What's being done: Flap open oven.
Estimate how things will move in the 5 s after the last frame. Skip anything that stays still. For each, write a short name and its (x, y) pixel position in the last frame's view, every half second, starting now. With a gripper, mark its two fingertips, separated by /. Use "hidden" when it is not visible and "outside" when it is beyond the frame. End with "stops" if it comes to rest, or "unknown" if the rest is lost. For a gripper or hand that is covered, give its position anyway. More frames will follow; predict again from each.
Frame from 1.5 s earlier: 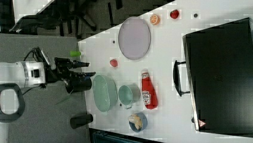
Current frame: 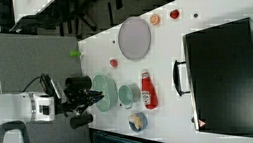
black robot gripper: (102, 93)/(104, 96) (123, 86)/(127, 88) (144, 82)/(148, 84) (166, 82)/(170, 82) (184, 82)/(188, 81) (186, 80)/(189, 80) (178, 78)/(181, 78) (172, 77)/(174, 77) (167, 78)/(170, 78) (163, 76)/(166, 76) (146, 76)/(149, 76)

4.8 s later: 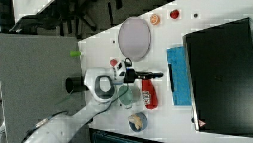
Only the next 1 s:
black robot gripper: (161, 75)/(163, 75) (124, 77)/(127, 78) (97, 78)/(99, 81)

